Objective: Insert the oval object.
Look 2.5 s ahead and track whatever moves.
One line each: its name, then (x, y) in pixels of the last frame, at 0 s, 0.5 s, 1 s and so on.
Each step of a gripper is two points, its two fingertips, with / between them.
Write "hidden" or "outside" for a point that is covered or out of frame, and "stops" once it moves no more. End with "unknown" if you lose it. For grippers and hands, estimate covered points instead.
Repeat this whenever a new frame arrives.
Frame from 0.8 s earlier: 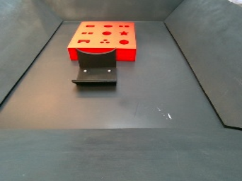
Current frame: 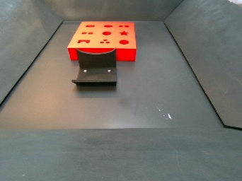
yellow oval peg: hidden hidden (111, 4) (109, 10) (110, 15) (111, 19)
robot gripper: outside outside outside (103, 6)/(115, 6) (104, 11)/(115, 12) (105, 17)/(116, 17)

